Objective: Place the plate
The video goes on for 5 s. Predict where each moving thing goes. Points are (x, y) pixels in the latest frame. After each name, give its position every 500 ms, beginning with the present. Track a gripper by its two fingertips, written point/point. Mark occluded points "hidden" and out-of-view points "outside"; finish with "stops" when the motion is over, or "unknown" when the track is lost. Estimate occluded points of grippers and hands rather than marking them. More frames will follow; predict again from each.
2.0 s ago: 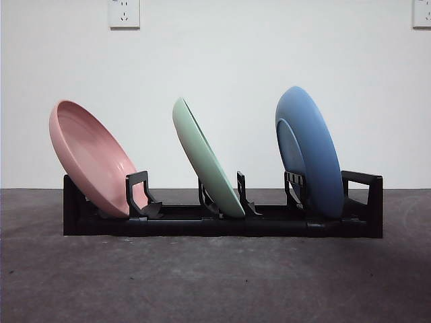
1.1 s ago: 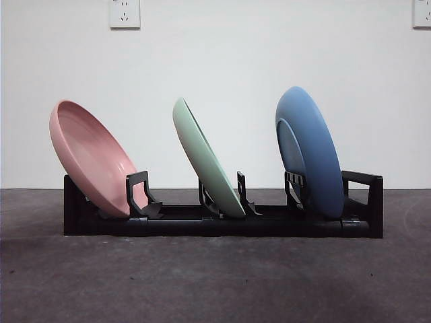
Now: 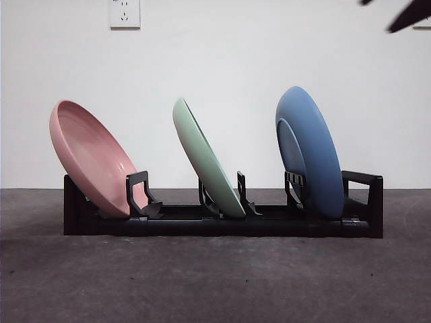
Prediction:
blue plate: (310, 152) (310, 152) (310, 152) (310, 149) (339, 74) (346, 52) (345, 157) (260, 235) (230, 269) stops
right gripper: (362, 3)/(389, 31) (276, 81)/(304, 92) (287, 93)/(295, 95) (283, 90)/(291, 92) (300, 16)/(307, 18) outside (323, 106)/(330, 102) (215, 240)/(221, 233) (107, 177)/(150, 173) (288, 66)/(315, 68) outside

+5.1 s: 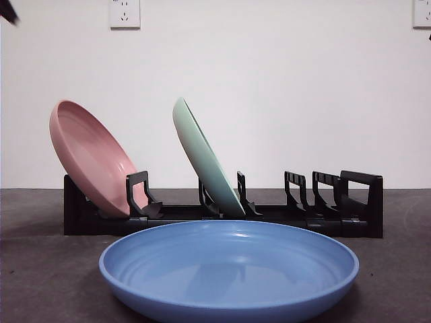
pink plate: (97, 159) (97, 159) (96, 159) (84, 129) (68, 63) (44, 76) (73, 142) (146, 215) (205, 252) (227, 259) (230, 260)
left gripper: (0, 35)/(16, 24) (31, 55)/(71, 52) (49, 103)/(76, 105) (46, 86)/(53, 88) (21, 27)/(27, 29) outside outside (70, 201)/(79, 196) (103, 235)/(114, 232) (97, 253)/(142, 237) outside

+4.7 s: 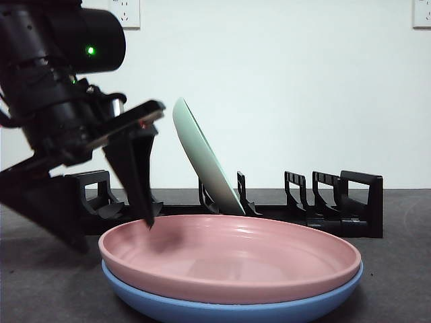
green plate: (207, 159) (207, 159) (207, 159) (207, 159) (207, 159) (205, 141) (221, 55) (320, 44) (269, 148) (235, 223) (228, 244)
right gripper: outside outside (335, 66)/(357, 77) (203, 72)/(223, 88) (168, 97)/(185, 109) (168, 92)/(174, 94) (164, 0)/(170, 1) outside (224, 172)/(230, 166) (198, 239)/(203, 231) (148, 113)/(175, 111)

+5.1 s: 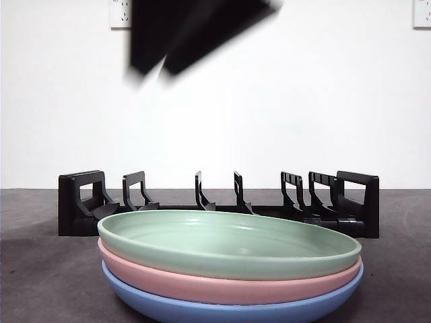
right gripper: (137, 75)/(170, 74) (354, 73)/(374, 70) outside outside outside outside outside outside outside outside outside

